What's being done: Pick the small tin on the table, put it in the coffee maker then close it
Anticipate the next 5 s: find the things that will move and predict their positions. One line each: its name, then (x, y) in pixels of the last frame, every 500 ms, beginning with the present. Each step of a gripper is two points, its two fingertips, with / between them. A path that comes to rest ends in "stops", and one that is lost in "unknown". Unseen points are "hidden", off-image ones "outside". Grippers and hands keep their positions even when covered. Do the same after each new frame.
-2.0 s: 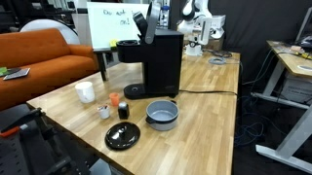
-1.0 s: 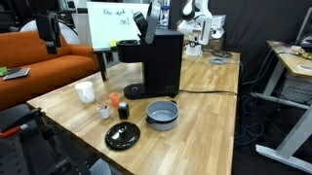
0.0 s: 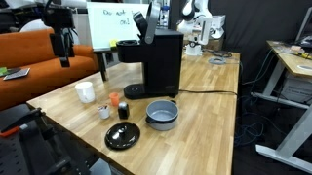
small white coffee pod tin: (104, 111) (104, 111) (104, 111) (104, 111) (104, 111) (104, 111) (104, 111) (104, 112) (104, 111) (99, 104) (87, 90)
gripper: (68, 65)/(72, 56) (69, 78)/(74, 68) (69, 78)/(74, 68) (80, 88)/(85, 77) (95, 107)/(99, 95) (104, 115)/(106, 104) (106, 118)/(109, 107) (105, 117)/(109, 105) (104, 115)/(108, 106) (103, 115)/(105, 111) (95, 105)/(97, 101)

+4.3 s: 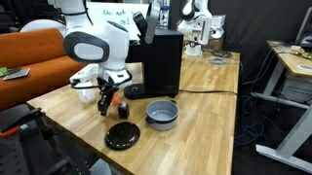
small white coffee pod tin: (104, 110) (93, 96) (81, 83) (70, 70) (74, 62) (79, 53) (90, 48) (106, 43) (110, 37) (114, 33) (127, 36)
gripper: (104, 115)/(107, 109) (100, 112)/(101, 109) (89, 94)/(90, 91) (73, 72)/(74, 70) (70, 62)/(71, 59) (75, 59)/(76, 57) (105, 47)/(105, 45) (112, 45)/(112, 43) (113, 43)/(112, 42) (118, 35)/(117, 33) (132, 38)/(130, 37)

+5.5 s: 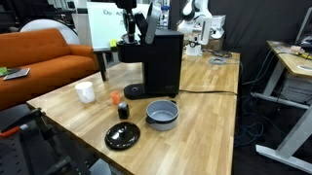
gripper: (132, 42)/(131, 40) (131, 43)/(129, 40) (131, 43)/(128, 38) (131, 43)/(127, 37) (131, 30)/(127, 25) (113, 31)/(111, 26) (108, 41)/(109, 35) (112, 38)/(112, 32) (125, 20)/(125, 12) (115, 6)/(116, 1) outside

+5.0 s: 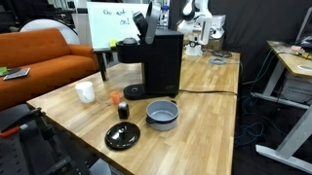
gripper: outside outside outside (124, 10)/(124, 10) (127, 4)/(127, 4) outside outside outside outside outside outside

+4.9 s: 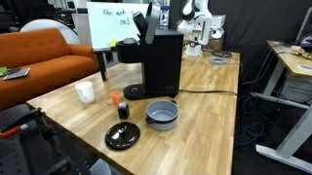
coffee maker lid with grey handle: (147, 23) (147, 23) (147, 23) (146, 22) (145, 22) (139, 25) (134, 28) (129, 32) (126, 35) (125, 36) (124, 37)
gripper: outside outside outside (165, 4)/(165, 4) (160, 4)/(160, 4) (140, 8)/(140, 8) (131, 13)/(131, 13) (120, 24)/(120, 24) (114, 23)/(114, 23) (111, 26)/(111, 26) (113, 34)/(113, 33)

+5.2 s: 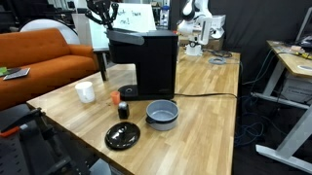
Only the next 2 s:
gripper: (113, 33)/(113, 33) (116, 32)/(116, 32) (122, 12)/(122, 12) (116, 6)/(116, 6) outside

